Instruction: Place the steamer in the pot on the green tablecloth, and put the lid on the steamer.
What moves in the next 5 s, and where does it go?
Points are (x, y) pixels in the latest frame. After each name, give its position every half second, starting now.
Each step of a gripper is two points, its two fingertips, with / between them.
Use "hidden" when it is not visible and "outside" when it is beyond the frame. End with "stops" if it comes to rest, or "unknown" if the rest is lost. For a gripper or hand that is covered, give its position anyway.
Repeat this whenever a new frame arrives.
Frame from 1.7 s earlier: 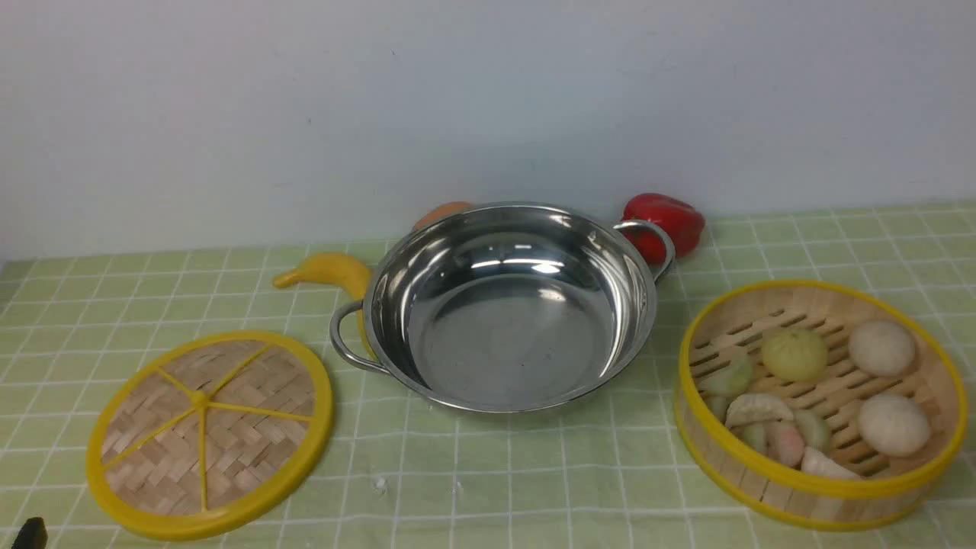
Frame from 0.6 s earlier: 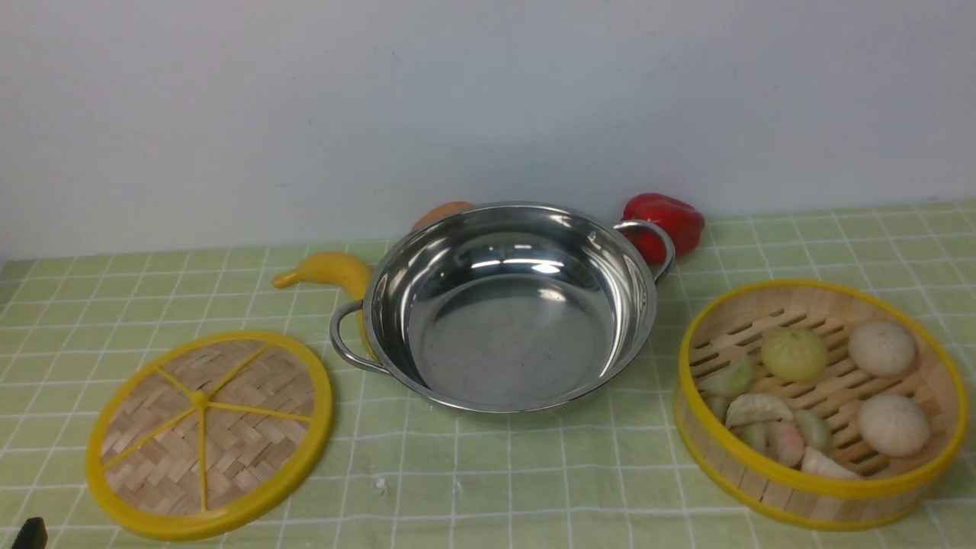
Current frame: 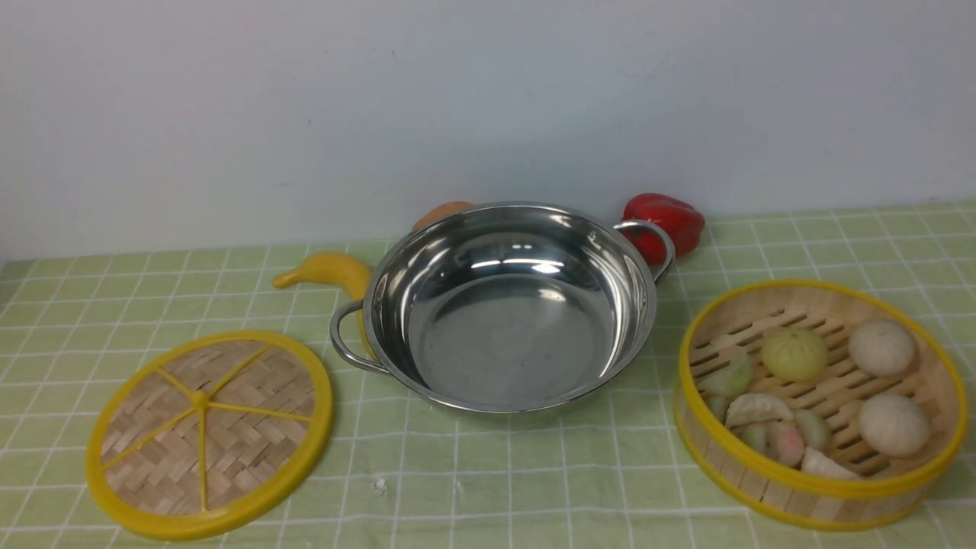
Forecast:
bamboo steamer with dumplings: (820, 403) (820, 403) (820, 403) (820, 403) (820, 403) (773, 375) (670, 316) (567, 257) (519, 278) (511, 296) (508, 302)
robot's left gripper: outside outside (79, 393)/(123, 396) (161, 498)/(196, 499) (155, 457)/(191, 459) (155, 447)/(191, 449) (154, 446)/(190, 449) (154, 446)/(190, 448) (154, 446)/(190, 448) (151, 429)/(187, 432) (132, 390)/(169, 391)
robot's right gripper: outside outside outside outside (963, 373)/outside (950, 401)/(965, 404) outside (700, 193)/(709, 192) (606, 233)/(614, 231) (602, 262)/(611, 261) (578, 222)/(625, 216)

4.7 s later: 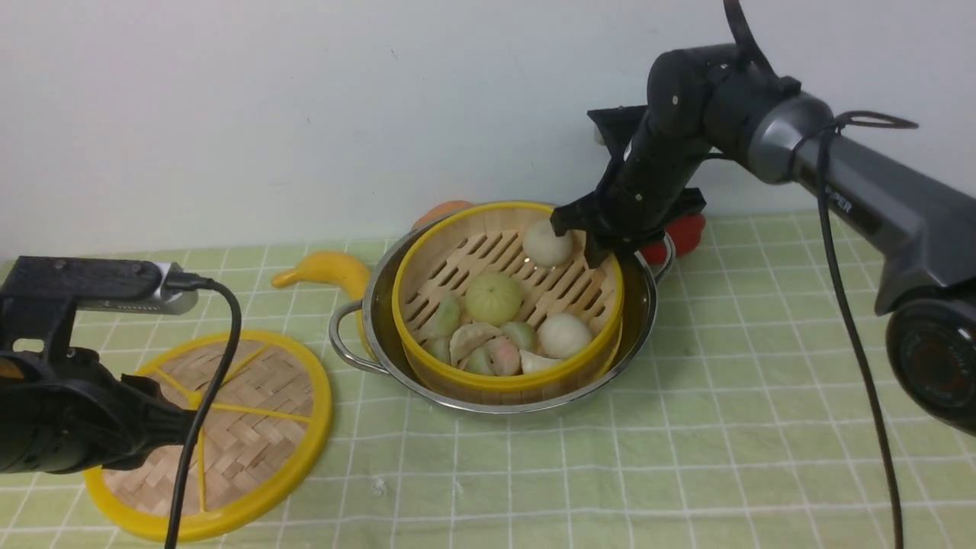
yellow-rimmed woven lid: (209, 433) (209, 433) (209, 433) (209, 433) (166, 381) (396, 206) (454, 246) (501, 281) (505, 288) stops
robot's left gripper: (142, 418)/(178, 421) (141, 375)/(177, 376) (183, 371)/(213, 371) (183, 395)/(213, 396) (152, 338)/(168, 339) (357, 160)/(373, 167) (493, 239)/(506, 247) (497, 240)/(510, 248) (499, 251)/(511, 259) stops
robot's right gripper: (590, 262)/(609, 259) (591, 155)/(643, 147) (750, 10)/outside (970, 191)/outside outside outside stops

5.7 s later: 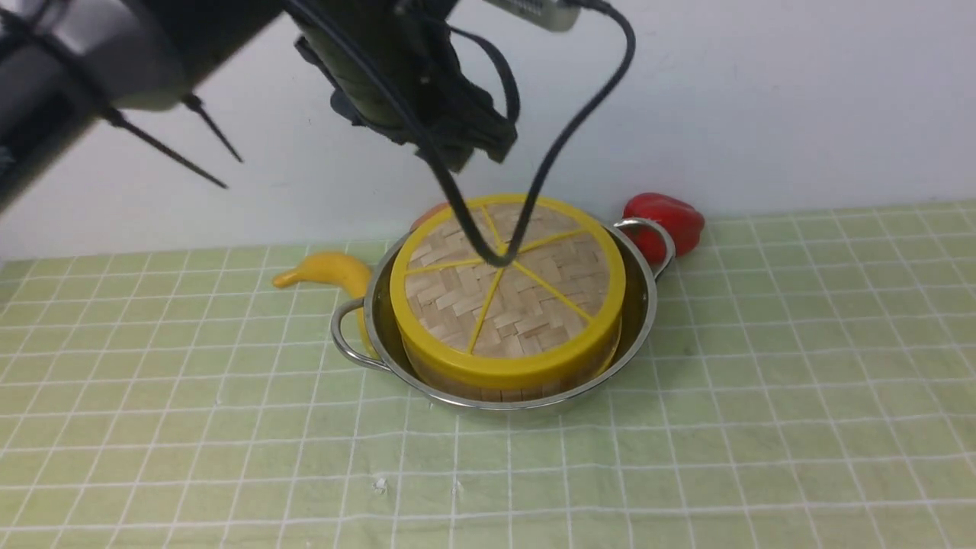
robot's left gripper: (406, 124)/(454, 150) (371, 253)/(371, 253) (352, 475)/(352, 475) (368, 488)/(370, 489) (180, 388)/(186, 390) (24, 536)/(35, 536) (15, 533)/(32, 533) (12, 532)/(34, 533) stops

